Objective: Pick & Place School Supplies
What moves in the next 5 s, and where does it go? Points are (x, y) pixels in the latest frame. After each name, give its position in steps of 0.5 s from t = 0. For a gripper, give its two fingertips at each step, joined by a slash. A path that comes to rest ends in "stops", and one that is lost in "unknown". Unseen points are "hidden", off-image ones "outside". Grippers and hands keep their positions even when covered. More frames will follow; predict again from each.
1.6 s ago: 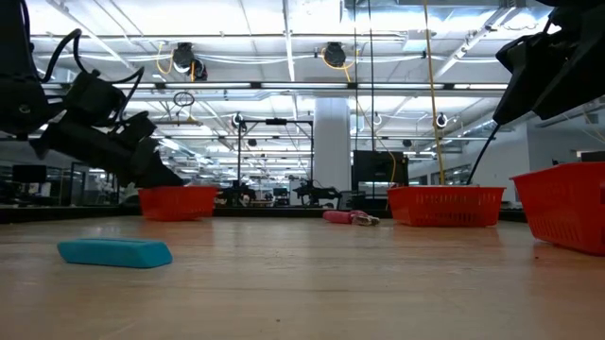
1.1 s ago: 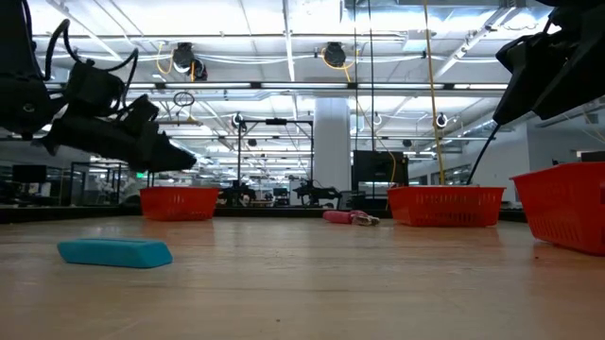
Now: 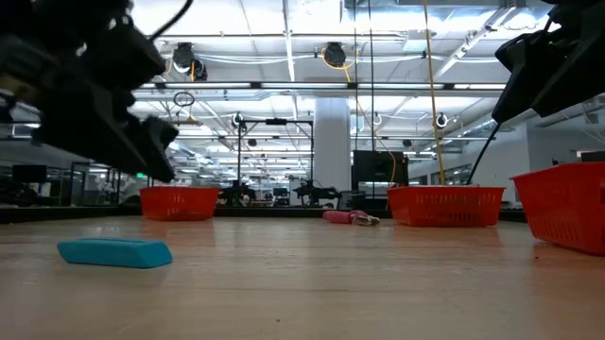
teal eraser: (114, 252) (123, 248) (131, 243) (140, 239) (161, 203) (182, 167) (191, 158) (190, 168) (190, 178) hidden hidden
robot's left gripper: (170, 179)/(142, 171) (133, 204)/(72, 190) (146, 247)/(90, 249) (138, 265)/(113, 270) (175, 230)/(172, 231) (193, 163)/(192, 163) (207, 157)/(207, 157) (203, 163)/(204, 163) (196, 180)/(197, 179) (205, 186)/(212, 185) (227, 137)/(229, 134)
robot's right gripper: (525, 123)/(493, 127) (525, 122)/(493, 127) (531, 121)/(496, 127) (530, 120)/(496, 126) (530, 120)/(496, 126) (525, 112)/(490, 119) (509, 114)/(478, 119) (509, 113)/(477, 118) (510, 113)/(477, 118) (511, 113)/(479, 119) (488, 114)/(462, 116)

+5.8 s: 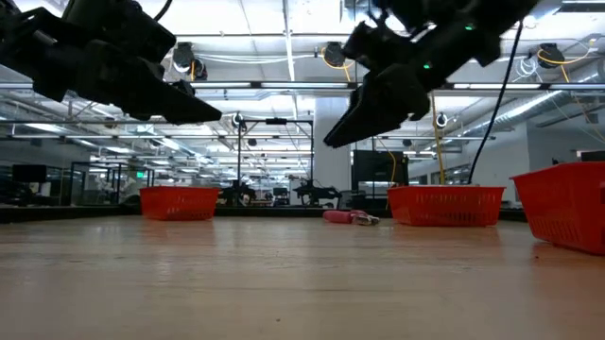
red-handled pliers: (350, 217) (350, 217) (350, 217) (350, 217) (350, 217) (348, 217) (338, 207) (311, 164) (317, 89) (408, 49) (512, 68)
robot's left gripper: (222, 115)/(205, 107) (215, 123)/(197, 117) (215, 122)/(197, 115) (214, 123)/(195, 116) (213, 126)/(193, 120) (212, 127)/(193, 121) (212, 127)/(193, 121) (211, 133)/(192, 128) stops
robot's right gripper: (328, 149)/(326, 147) (331, 182)/(334, 177) (333, 205)/(337, 201) (330, 218)/(335, 213) (332, 215)/(338, 209) (333, 226)/(339, 222) (322, 222)/(323, 222) (297, 193)/(297, 192) (279, 88)/(280, 88) (371, 42)/(371, 42) (484, 81)/(480, 81)

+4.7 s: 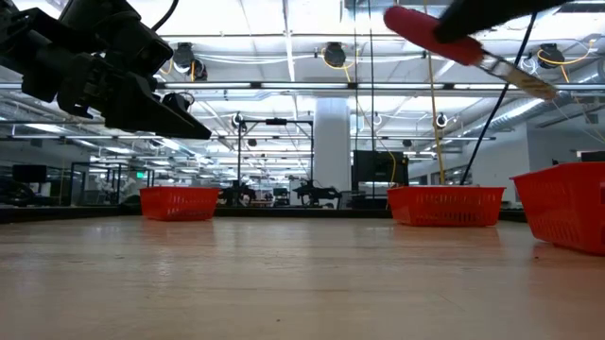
red-handled pliers: (461, 49) (545, 81) (596, 113) (601, 142) (596, 160) (597, 166) stops
robot's left gripper: (210, 134)/(192, 128) (210, 134)/(192, 128) (211, 135)/(193, 129) (210, 135)/(193, 129) (210, 136)/(193, 131) (211, 137)/(194, 131) (219, 128)/(209, 122) (195, 92)/(167, 80) (114, 33)/(70, 6) (82, 26)/outside (89, 41)/(36, 14)
robot's right gripper: (421, 47)/(419, 47) (515, 98)/(511, 98) (600, 124)/(594, 124) outside outside outside (599, 194)/(562, 186) outside outside outside outside

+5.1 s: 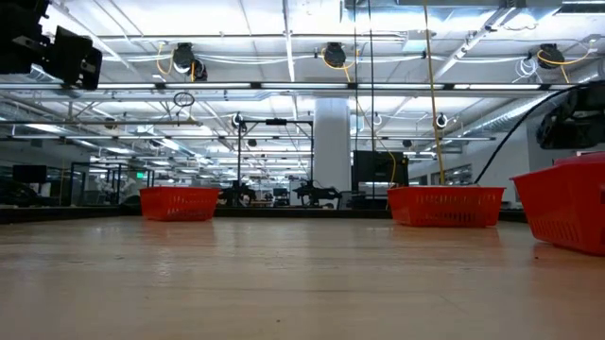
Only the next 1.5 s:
robot's left gripper: (89, 45)/(36, 19) (125, 51)/(92, 34) (145, 73)/(126, 60) (144, 73)/(121, 57)
robot's right gripper: outside outside/(558, 73) (503, 103)/(482, 107) (492, 118)/(473, 124)

